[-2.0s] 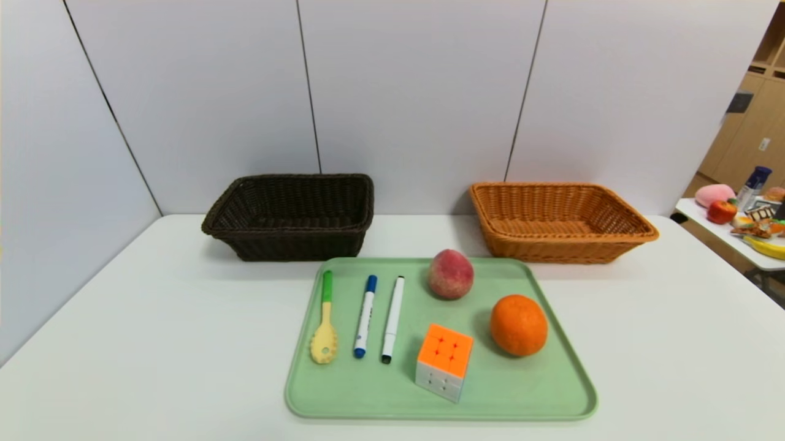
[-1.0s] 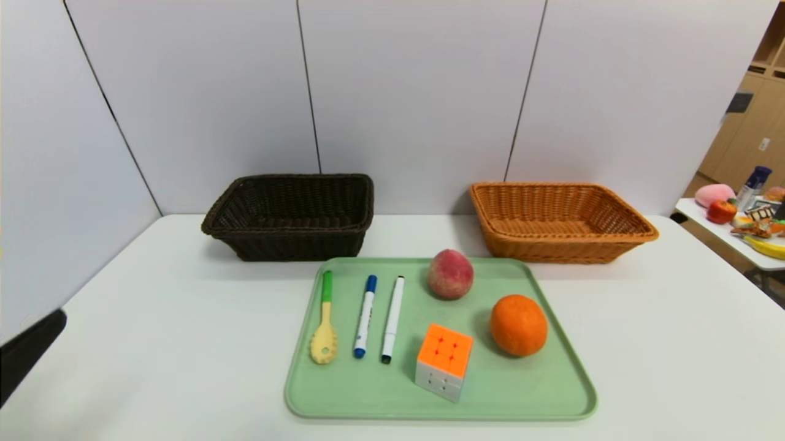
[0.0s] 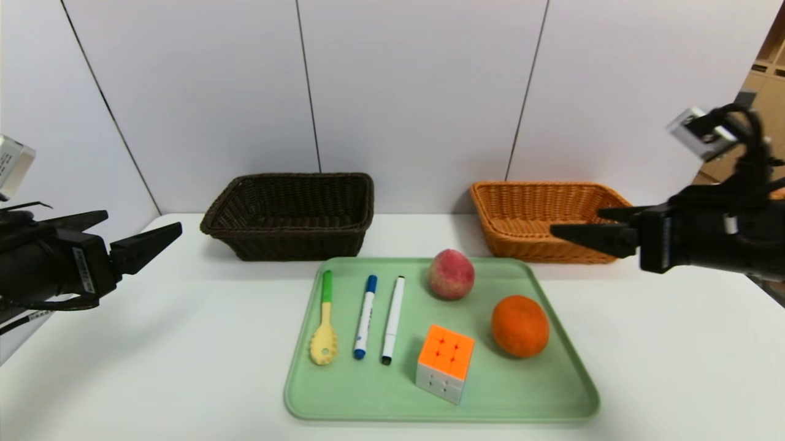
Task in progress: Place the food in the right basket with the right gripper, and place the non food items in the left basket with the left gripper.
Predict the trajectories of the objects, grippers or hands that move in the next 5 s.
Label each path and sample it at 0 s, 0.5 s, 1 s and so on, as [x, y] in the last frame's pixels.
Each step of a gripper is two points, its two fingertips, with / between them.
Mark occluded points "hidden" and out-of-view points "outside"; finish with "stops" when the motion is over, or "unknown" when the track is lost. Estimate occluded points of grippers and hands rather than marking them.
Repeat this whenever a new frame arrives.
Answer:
orange: [519, 326] [519, 326] [520, 326] [529, 321] [557, 253] [586, 184] [583, 199] [574, 212] stops
robot's left gripper: [98, 222]/[170, 231] [99, 226]/[171, 236] [92, 229]/[166, 240] [89, 229]/[163, 240] [87, 232]/[161, 243] [86, 234]/[160, 245] [85, 232]/[159, 242] [85, 230]/[160, 239] [86, 232]/[160, 242] [85, 235]/[159, 244] [81, 242]/[156, 252]
robot's right gripper: [562, 234]/[606, 217] [500, 318]/[541, 295] [497, 338]/[539, 315] [503, 334]/[531, 317] [529, 213]/[560, 201] [573, 160]/[607, 157] [560, 207]/[592, 204] [551, 221]/[589, 216] [552, 205]/[596, 200] [465, 181]/[512, 172] [427, 244]/[478, 229]

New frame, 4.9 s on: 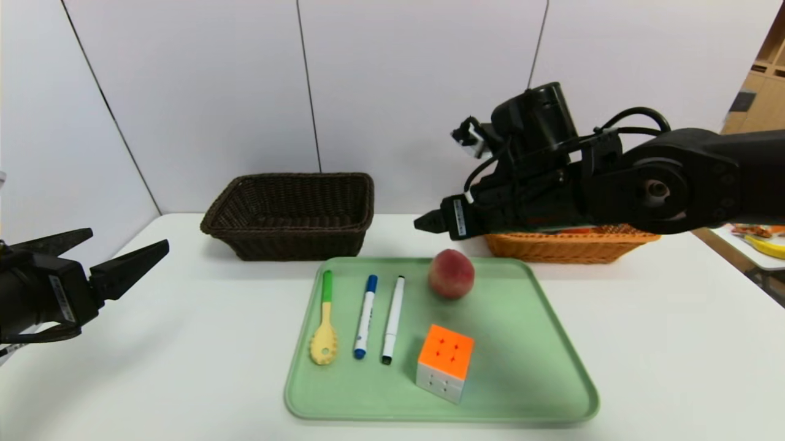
peach: [450, 274] [450, 274] [450, 274] [450, 261] [449, 245] [449, 229] [521, 168] [542, 181] hidden hidden hidden
robot's left gripper: [81, 240]/[156, 250] [80, 247]/[155, 257] [78, 253]/[153, 263] [74, 254]/[150, 264] [73, 254]/[149, 264] [72, 253]/[148, 264] [74, 254]/[149, 264] stops
robot's right gripper: [425, 224]/[476, 212] [430, 270]/[479, 253] [433, 278]/[481, 261] [433, 282]/[479, 268] [441, 285]/[470, 276] [436, 252]/[467, 241] [529, 150]/[561, 149] [529, 195]/[558, 192] [521, 219]/[552, 217] [514, 205]/[553, 201] [453, 207]/[501, 195]

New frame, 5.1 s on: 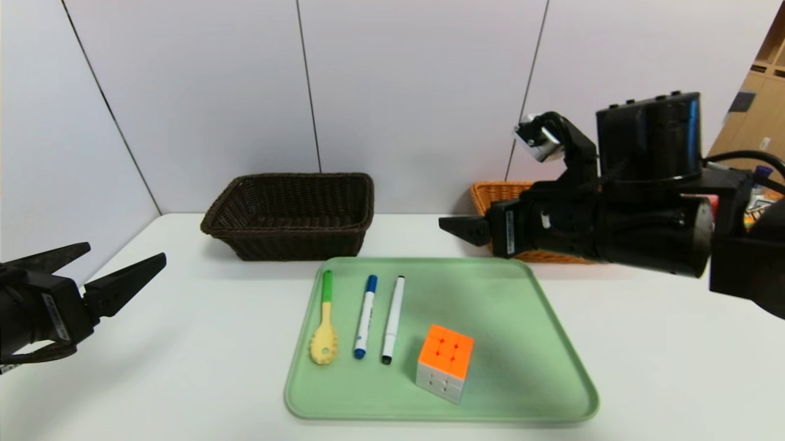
puzzle cube: [445, 363] [445, 363] [445, 363] [445, 363] [445, 361] [441, 310] [407, 198] [362, 151] [348, 182] [333, 214] [325, 225]
dark brown wicker basket: [292, 217] [292, 217] [292, 217] [292, 217] [292, 217] [292, 217] [292, 217] [291, 214] [288, 207] [285, 199] [287, 211]
robot's left gripper: [78, 255]/[152, 263] [80, 265]/[154, 274] [75, 269]/[150, 279] [69, 275]/[145, 285] [69, 274]/[145, 285] [70, 274]/[145, 285] [69, 275]/[145, 285] [67, 275]/[143, 286] [72, 289]/[147, 302] [71, 292]/[146, 305] [66, 296]/[142, 310]
robot's right gripper: [450, 222]/[499, 206] [504, 379]/[540, 329] [481, 406]/[512, 345] [439, 398]/[470, 336] [426, 374]/[451, 332] [426, 353]/[445, 321] [393, 165]/[421, 148] [330, 148]/[357, 137] [331, 201]/[355, 190] [331, 210]/[360, 195] [330, 187]/[368, 171]

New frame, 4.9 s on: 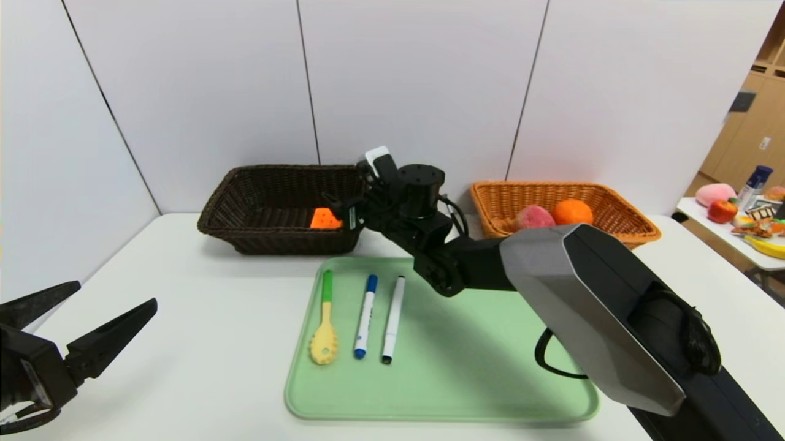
robot's left gripper: [67, 296]/[142, 310] [66, 298]/[141, 312] [86, 290]/[158, 307] [163, 237]/[224, 255] [248, 231]/[306, 245] [306, 263]/[362, 278] [317, 281]/[370, 297] [345, 284]/[399, 303] [371, 293]/[427, 318] [383, 299]/[442, 327] [391, 292]/[451, 323]
robot's right gripper: [330, 194]/[367, 178] [348, 142]/[393, 129] [397, 194]/[446, 177] [427, 252]/[483, 234] [449, 277]/[507, 258] [455, 284]/[513, 265] [459, 290]/[516, 270] [463, 294]/[521, 273] [475, 289]/[534, 271] [502, 253]/[566, 239] [565, 242]/[633, 227]

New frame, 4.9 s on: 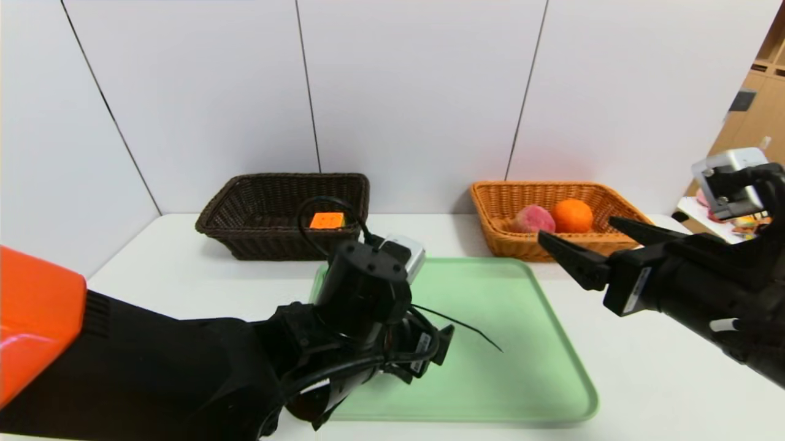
white marker with black tip: hidden [392, 320] [392, 320] [393, 320] [396, 321] [403, 299] [346, 232] [288, 178] [292, 203] hidden hidden
robot's left gripper: [387, 299]/[447, 331] [394, 291]/[454, 318] [389, 299]/[445, 322] [389, 305]/[440, 326] [408, 314]/[418, 318] [413, 307]/[417, 309] [363, 185]/[367, 186] [284, 169]/[288, 170] [268, 185]/[293, 190] [271, 180]/[314, 189] [281, 271]/[336, 280]
robot's right gripper: [550, 240]/[618, 226] [586, 249]/[653, 231] [591, 247]/[658, 229] [589, 249]/[654, 230] [589, 249]/[653, 230] [588, 249]/[652, 230] [584, 262]/[647, 240] [588, 261]/[651, 242] [594, 255]/[658, 237] stops

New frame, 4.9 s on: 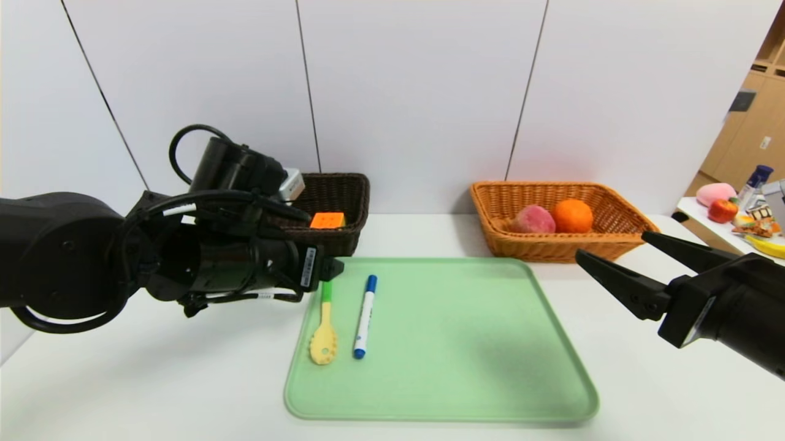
yellow pasta spoon with green handle: [325, 322] [325, 322] [323, 322] [320, 321] [317, 320] [310, 317] [340, 326] [367, 333] stops
white marker with blue cap: [365, 316] [365, 316] [365, 316] [365, 316] [365, 316] [366, 315] [395, 313] [446, 310] [485, 308] [516, 307] [528, 307]
robot's left gripper: [283, 253]/[337, 261] [288, 290]/[344, 296] [295, 299]/[350, 306] [297, 305]/[350, 312] [312, 308]/[337, 312] [320, 309]/[330, 310] [337, 299]/[338, 299] [342, 291]/[343, 291] [341, 293]/[367, 300] [347, 295]/[393, 302] [333, 301]/[386, 310]
robot's right gripper: [592, 260]/[656, 242] [594, 261]/[658, 242] [594, 259]/[659, 241] [600, 258]/[664, 240] [601, 258]/[665, 239] [601, 257]/[665, 239] [600, 261]/[665, 242] [600, 266]/[664, 247] [602, 269]/[666, 249] [601, 272]/[665, 251] [610, 272]/[676, 252]

